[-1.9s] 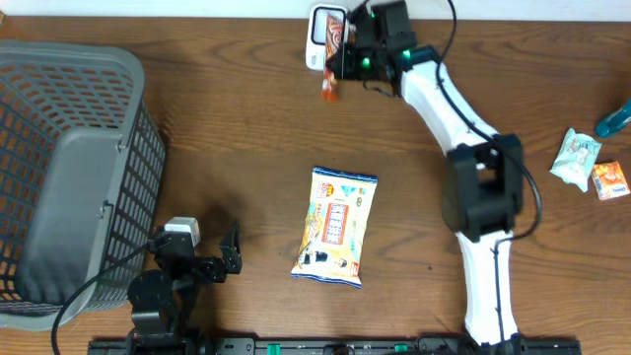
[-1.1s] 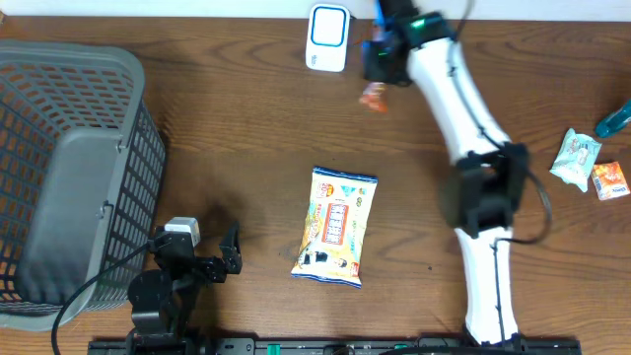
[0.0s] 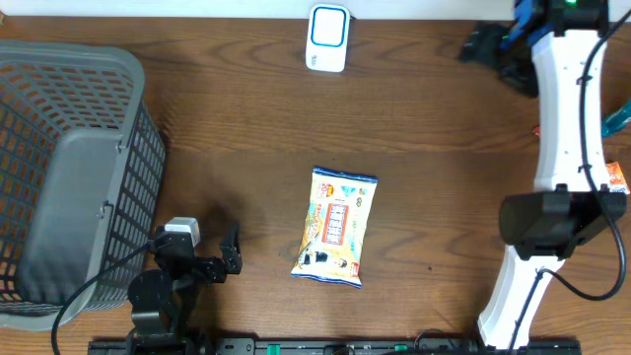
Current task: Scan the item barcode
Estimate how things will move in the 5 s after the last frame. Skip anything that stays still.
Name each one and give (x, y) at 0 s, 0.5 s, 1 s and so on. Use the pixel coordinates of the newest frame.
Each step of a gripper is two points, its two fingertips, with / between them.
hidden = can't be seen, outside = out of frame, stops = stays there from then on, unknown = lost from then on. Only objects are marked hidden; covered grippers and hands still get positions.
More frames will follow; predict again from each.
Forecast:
yellow snack bag with blue edges: (335, 227) (335, 227) (335, 227) (330, 201) (318, 182) (306, 172) (326, 148) (347, 124) (347, 71) (361, 55) (407, 91)
robot's right gripper: (470, 61)/(517, 86) (322, 171)/(372, 178) (297, 209)/(342, 211) (346, 232)/(346, 232) (308, 180)/(308, 180) (291, 188)/(291, 188) (288, 191)/(288, 191) (343, 123)/(344, 122) (351, 66)/(351, 66) (362, 53)/(363, 53) (406, 94)/(406, 94)

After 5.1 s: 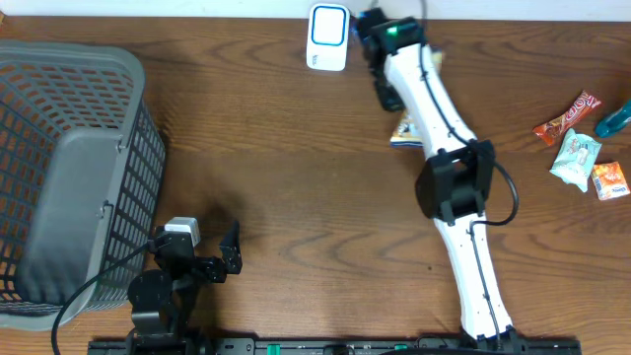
red candy bar: (567, 117) (567, 117) (590, 121) stops
yellow snack bag with blue edges: (416, 98) (538, 104) (554, 110) stops
robot's right gripper: (424, 101)/(424, 100) (535, 99)/(541, 100) (529, 63)/(580, 74) (586, 30)/outside outside outside (545, 223)/(627, 238) (501, 193)/(568, 196) (481, 190)/(540, 192) (469, 199)/(523, 202) (469, 199)/(523, 202)

